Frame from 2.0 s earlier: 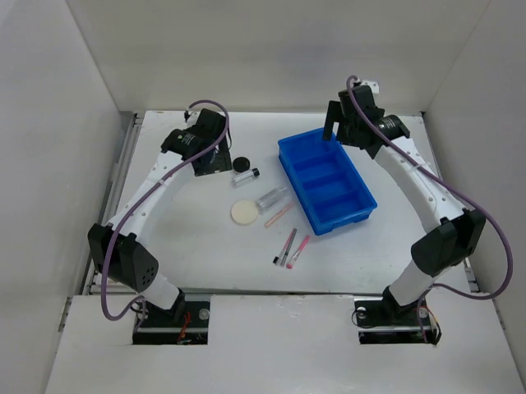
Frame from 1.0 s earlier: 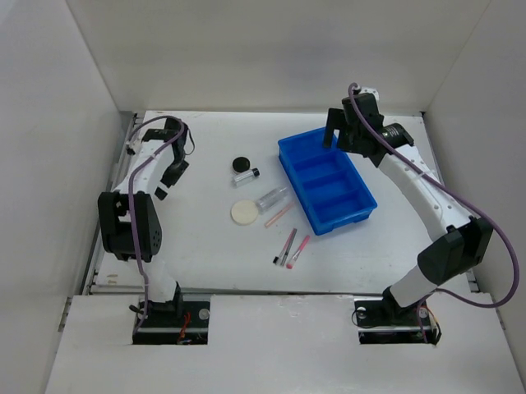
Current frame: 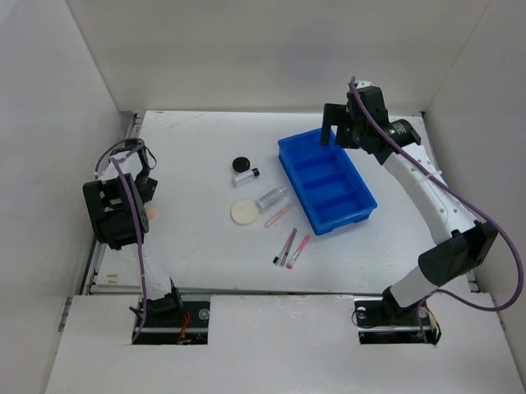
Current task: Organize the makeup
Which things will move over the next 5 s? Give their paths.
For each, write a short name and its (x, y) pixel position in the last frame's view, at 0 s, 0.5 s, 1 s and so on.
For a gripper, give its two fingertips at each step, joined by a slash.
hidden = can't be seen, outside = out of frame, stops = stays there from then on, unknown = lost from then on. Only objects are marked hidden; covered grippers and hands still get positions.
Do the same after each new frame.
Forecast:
beige makeup sponge: (150, 212) (156, 192) (220, 152) (291, 138) (309, 150) (324, 149) stops
small clear bottle with black cap: (246, 176) (246, 176) (246, 176) (246, 176) (246, 176) (246, 176) (246, 176) (246, 176) (248, 178) (253, 178) (275, 153)
robot's left gripper: (137, 222)/(149, 201) (146, 206)/(149, 202) (200, 146)/(204, 143) (291, 136)/(295, 135) (297, 140)/(314, 133) (268, 139)/(284, 139) (233, 171)/(253, 174) (236, 173)/(253, 177) (243, 177)/(252, 179) (248, 177)/(257, 180) (280, 144)/(289, 148)
robot's right gripper: (322, 137)/(352, 139) (325, 138)/(356, 140) (337, 140)/(369, 145) (365, 140)/(397, 152) (371, 150)/(403, 163) (365, 151)/(396, 163) (356, 149)/(387, 161) (355, 151)/(386, 162) (355, 152)/(385, 164) (355, 152)/(385, 164) (362, 149)/(392, 162)

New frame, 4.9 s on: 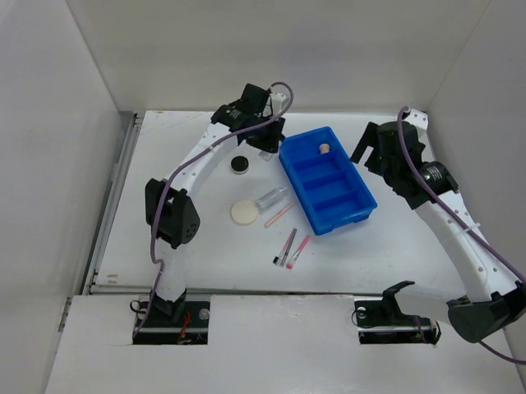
small clear bottle with black cap: (270, 151) (306, 162) (317, 169) (319, 170) (319, 170) (319, 170) (319, 170) (319, 170) (318, 166) stops
tall clear plastic bottle: (272, 198) (272, 198) (272, 198) (272, 198) (272, 198) (266, 192) (281, 148) (319, 163) (319, 174) stops
robot's left gripper: (268, 147)/(277, 151) (311, 159)/(319, 163) (313, 148)/(334, 161) (268, 169)/(290, 184) (259, 194)/(278, 208) (257, 192)/(267, 198) (271, 147)/(281, 154) (311, 159)/(319, 167) (314, 146)/(332, 160) (262, 135)/(279, 138) (224, 158)/(251, 156)
robot's right gripper: (359, 151)/(389, 163) (398, 146)/(427, 166) (406, 151)/(435, 172) (389, 153)/(418, 171) (383, 153)/(412, 170) (390, 152)/(419, 170) (390, 151)/(418, 170) (385, 151)/(413, 169) (380, 152)/(410, 169) (376, 151)/(405, 167) (372, 150)/(401, 165)

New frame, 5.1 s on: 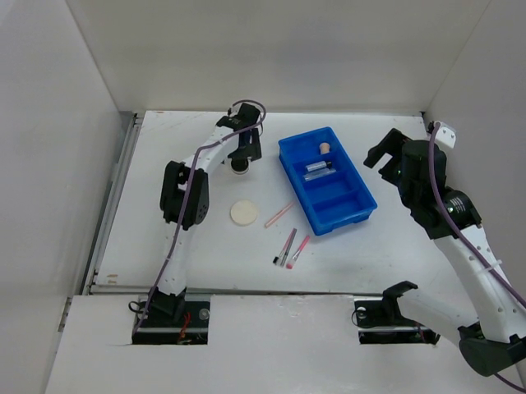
round jar with black lid: (239, 165) (239, 166) (237, 167) (284, 175) (323, 182) (318, 192) stops
round cream powder puff: (244, 212) (244, 212) (244, 212) (244, 212) (244, 212) (244, 212) (244, 212) (244, 212) (243, 212) (250, 192) (290, 146)
robot's left gripper: (224, 162)/(251, 160) (228, 167)/(251, 165) (230, 167)/(247, 166) (301, 157)/(318, 163) (317, 179)/(333, 186) (318, 177)/(338, 185) (248, 168)/(271, 170) (247, 204)/(265, 206) (250, 210)/(257, 211) (257, 190)/(259, 190) (300, 134)/(302, 134)
robot's right gripper: (372, 150)/(401, 165) (372, 150)/(401, 166) (374, 149)/(402, 166) (378, 150)/(406, 167) (391, 153)/(419, 172) (390, 153)/(418, 172) (386, 153)/(415, 171) stops

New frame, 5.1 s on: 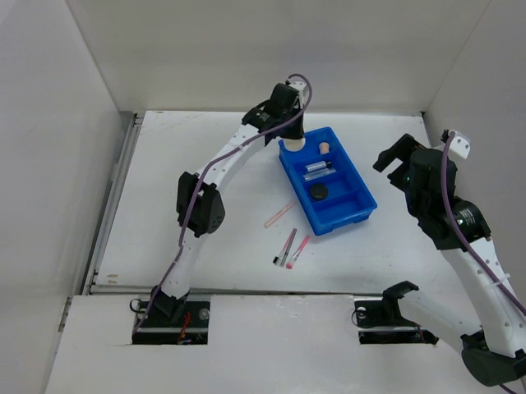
round cream powder puff: (294, 141) (311, 147) (309, 149) (309, 151) (308, 152) (308, 152) (308, 152) hidden hidden (308, 152) (308, 152)
pale pink makeup stick: (279, 215) (279, 215) (279, 215) (279, 215) (279, 214) (276, 207) (291, 192) (336, 197) (335, 211) (340, 212) (341, 214)
robot's left gripper: (301, 134)/(303, 134) (305, 136)/(323, 137) (301, 143)/(310, 144) (265, 205)/(288, 214) (269, 217)/(281, 222) (264, 214)/(267, 215) (287, 192)/(290, 194) (336, 198)/(338, 200) (330, 196)/(342, 206) (282, 220)/(288, 224) (278, 240)/(284, 242)
robot's right gripper: (383, 153)/(412, 171) (378, 154)/(406, 171) (377, 154)/(406, 171) (374, 156)/(402, 173) (375, 156)/(403, 173) (376, 156)/(404, 173) (381, 155)/(409, 173) (396, 159)/(423, 179) (399, 160)/(426, 180) (397, 160)/(425, 180) (390, 159)/(417, 178)

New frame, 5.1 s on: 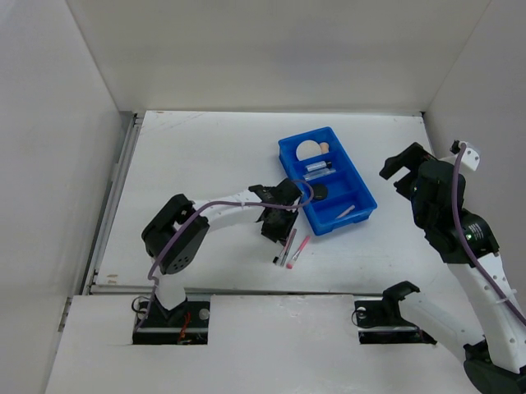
pink brush with black bristles: (284, 248) (284, 248) (280, 246) (276, 243) (274, 242) (269, 229) (311, 208) (337, 201) (336, 210) stops
robot's left gripper: (277, 241)/(285, 244) (280, 245)/(286, 247) (277, 242)/(282, 244) (271, 240)/(278, 243) (276, 242)/(278, 243) (268, 221)/(269, 222) (327, 188)/(329, 189) (338, 196)/(342, 198) (316, 196)/(326, 202) (281, 229)/(298, 237) (286, 239)/(295, 243)
robot's right gripper: (390, 159)/(417, 178) (389, 159)/(417, 178) (389, 159)/(417, 178) (389, 159)/(416, 178) (389, 159)/(416, 178) (389, 159)/(417, 178) (400, 161)/(427, 181) (405, 163)/(432, 185) (403, 164)/(431, 185) (393, 161)/(420, 180) (392, 160)/(419, 179)

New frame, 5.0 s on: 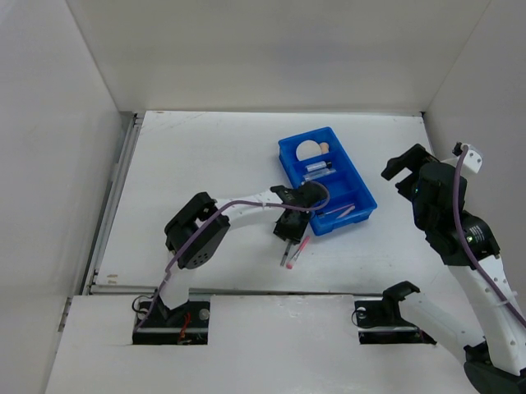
gray makeup pencil: (288, 247) (277, 236) (296, 221) (336, 206) (338, 209) stops
bright pink makeup brush: (298, 252) (298, 252) (298, 252) (298, 252) (298, 252) (298, 252) (298, 251) (294, 250) (286, 234) (311, 198) (334, 200)
robot's left gripper: (286, 239)/(295, 243) (278, 238)/(280, 239) (307, 193)/(309, 195) (343, 201)/(345, 202) (339, 192)/(355, 206) (300, 220)/(312, 230) (293, 245)/(303, 252) (298, 245)/(300, 247) (274, 230)/(277, 232) (318, 188)/(320, 190) (346, 199)/(348, 201)
robot's right gripper: (392, 160)/(419, 179) (392, 160)/(419, 179) (398, 160)/(425, 181) (407, 165)/(434, 187) (406, 165)/(433, 186) (396, 162)/(423, 182) (392, 161)/(419, 181) (393, 161)/(420, 181) (393, 161)/(420, 181) (401, 162)/(427, 183) (407, 167)/(433, 189)

